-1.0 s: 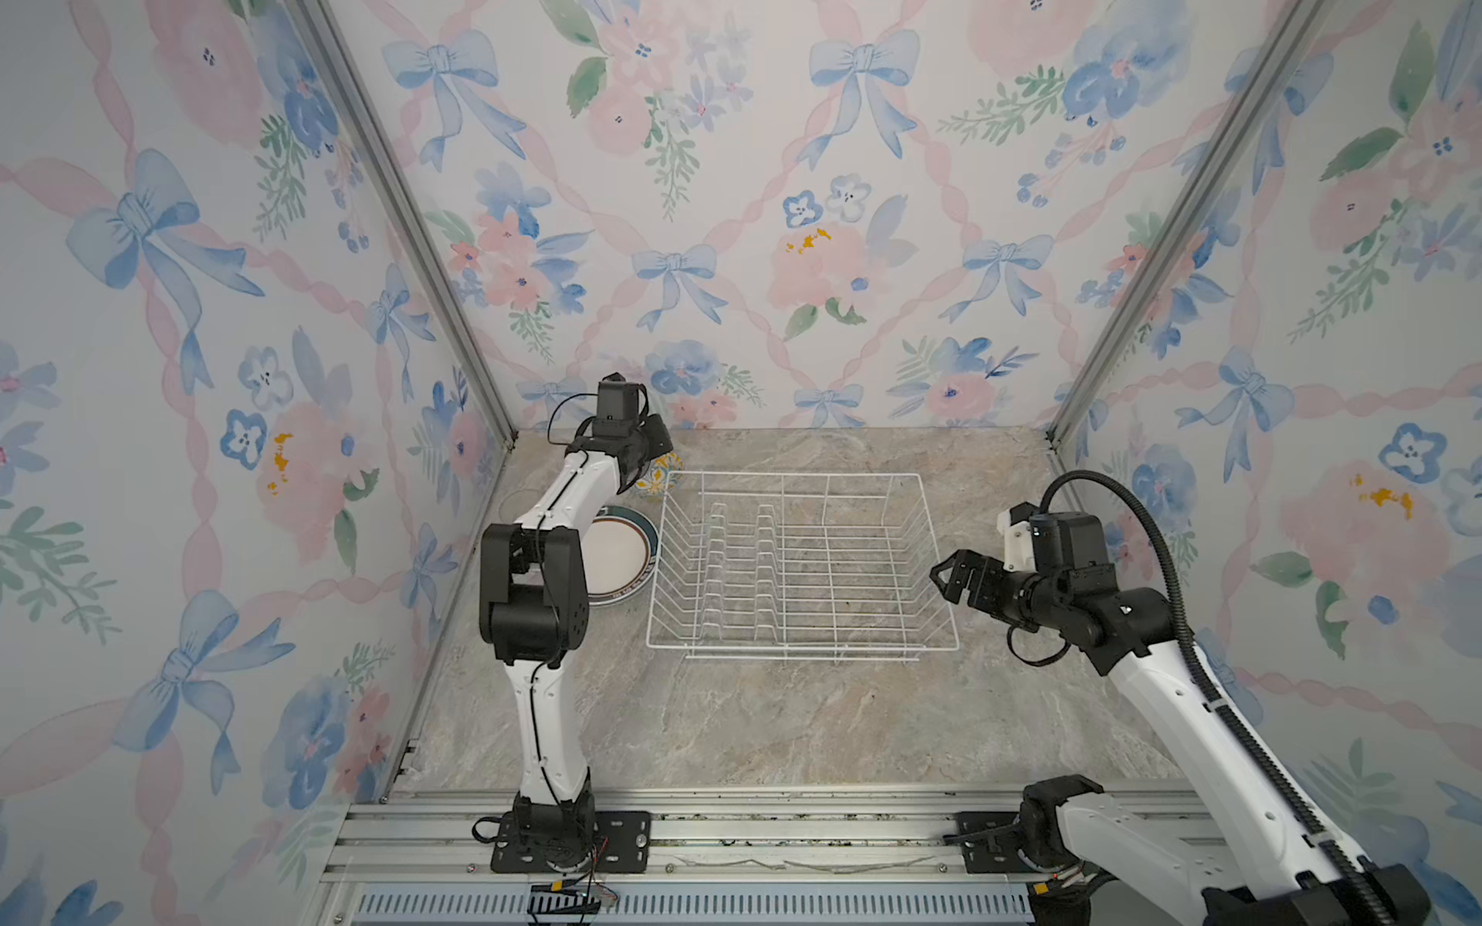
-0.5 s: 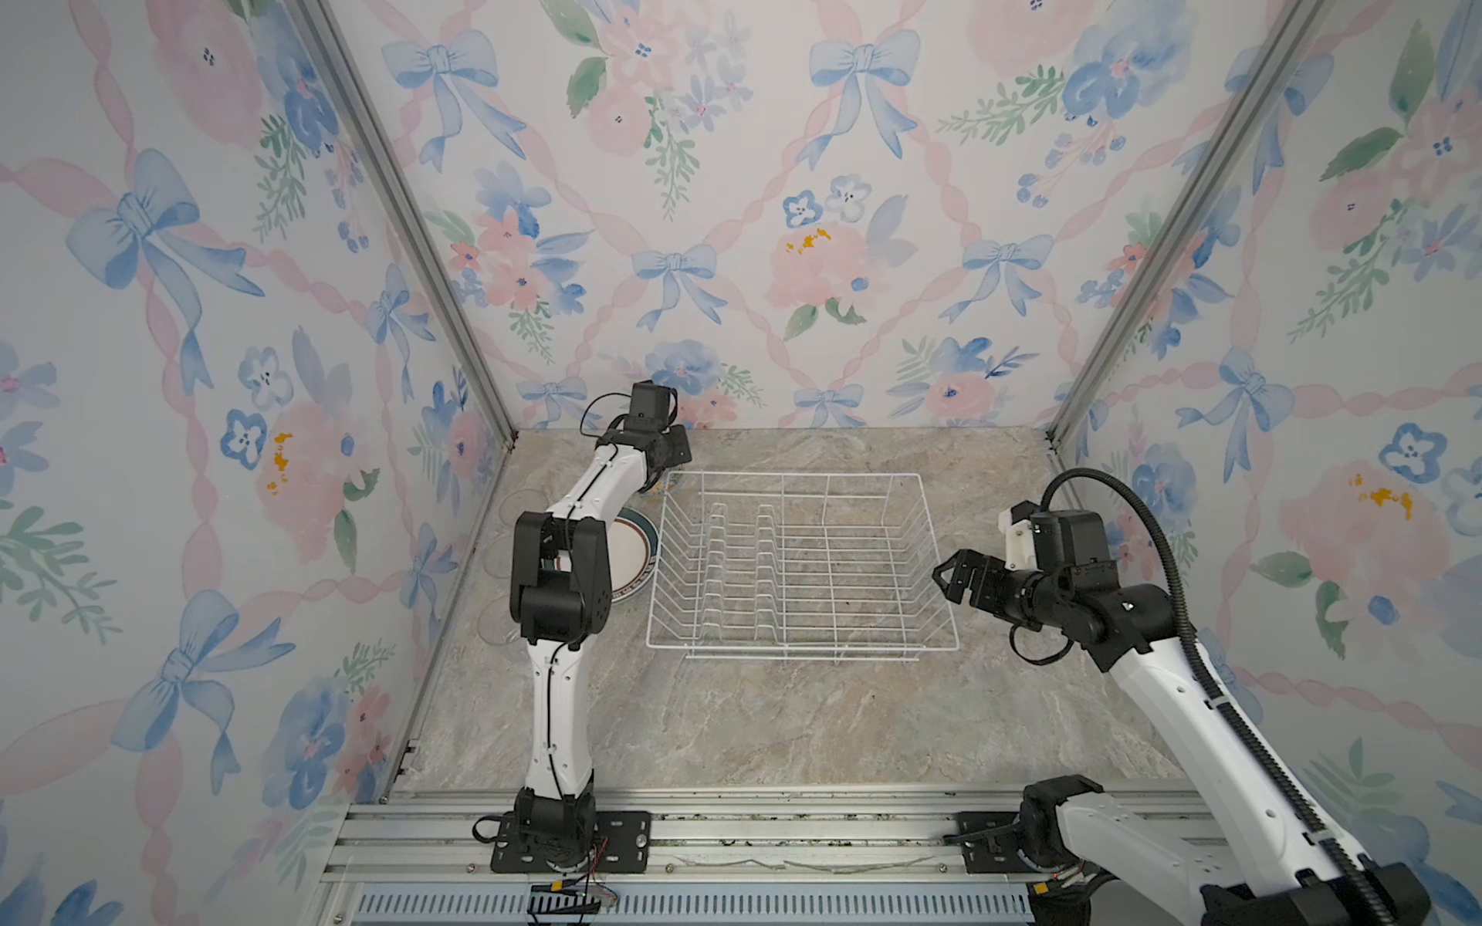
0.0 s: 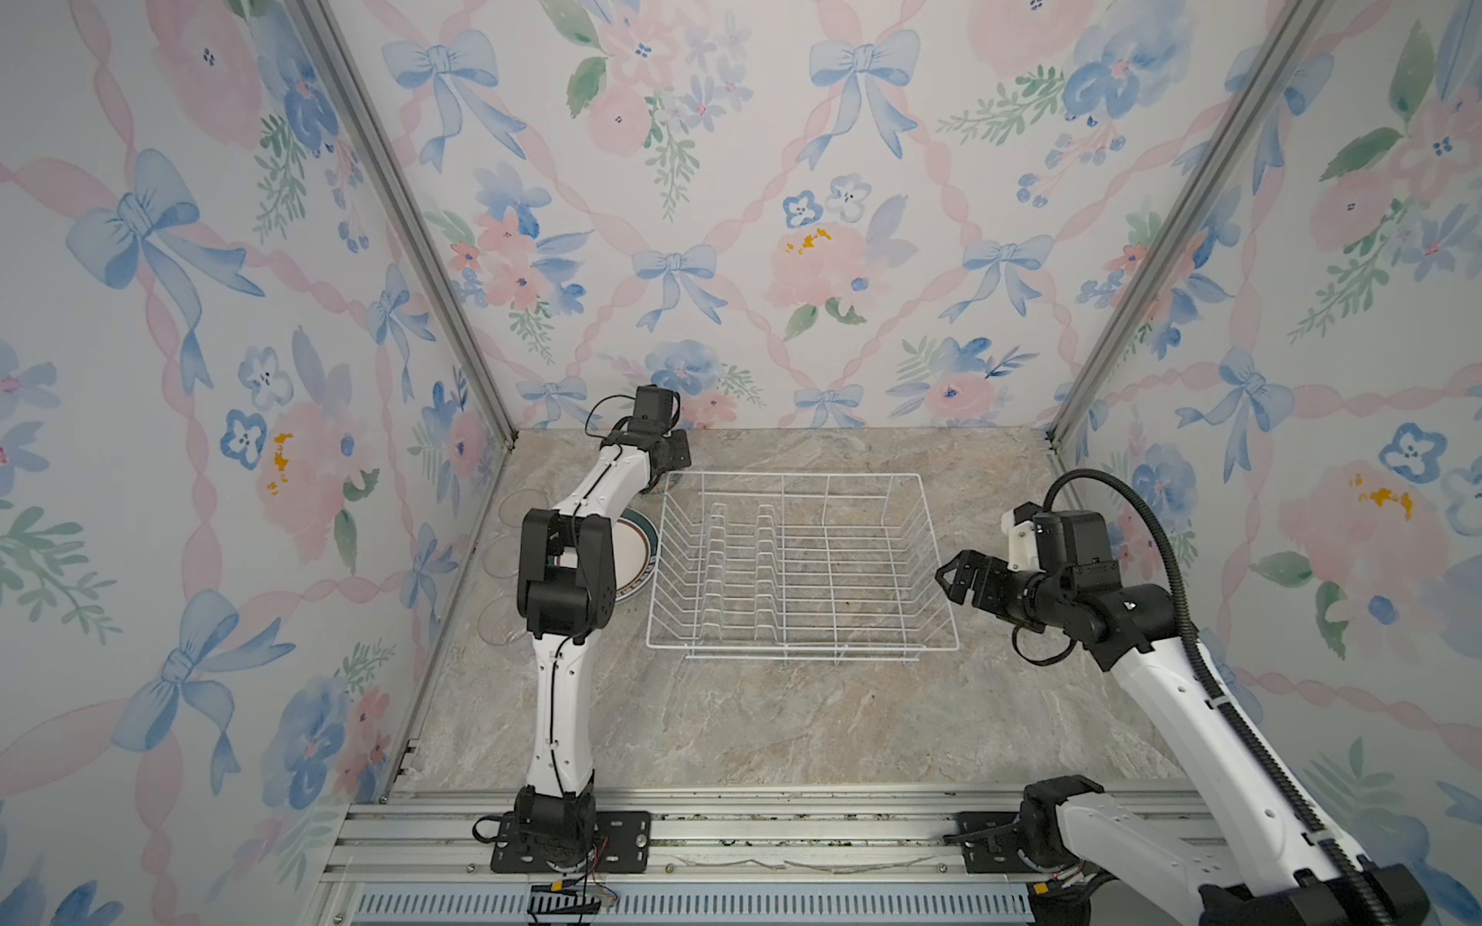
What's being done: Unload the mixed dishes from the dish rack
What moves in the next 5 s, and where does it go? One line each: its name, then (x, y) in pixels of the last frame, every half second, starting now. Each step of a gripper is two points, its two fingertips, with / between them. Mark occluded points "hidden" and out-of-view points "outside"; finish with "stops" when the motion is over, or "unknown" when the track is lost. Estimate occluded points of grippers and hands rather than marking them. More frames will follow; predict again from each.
robot's left gripper: (668, 452)/(671, 451) (669, 452)/(673, 452) (671, 452)/(678, 450) (672, 452)/(681, 451) (659, 454)/(700, 447) (641, 454)/(690, 445) (592, 465)/(649, 452) (570, 534)/(629, 519) (557, 563)/(617, 548) (553, 564)/(612, 551) (556, 571)/(614, 562)
robot's right gripper: (938, 574)/(991, 594) (940, 575)/(994, 596) (944, 576)/(998, 597) (946, 576)/(1000, 597) (946, 578)/(1000, 599) (953, 555)/(1007, 572) (1004, 525)/(1066, 548) (1028, 527)/(1092, 556) (1009, 558)/(1069, 582) (991, 554)/(1051, 571) (965, 556)/(1024, 564)

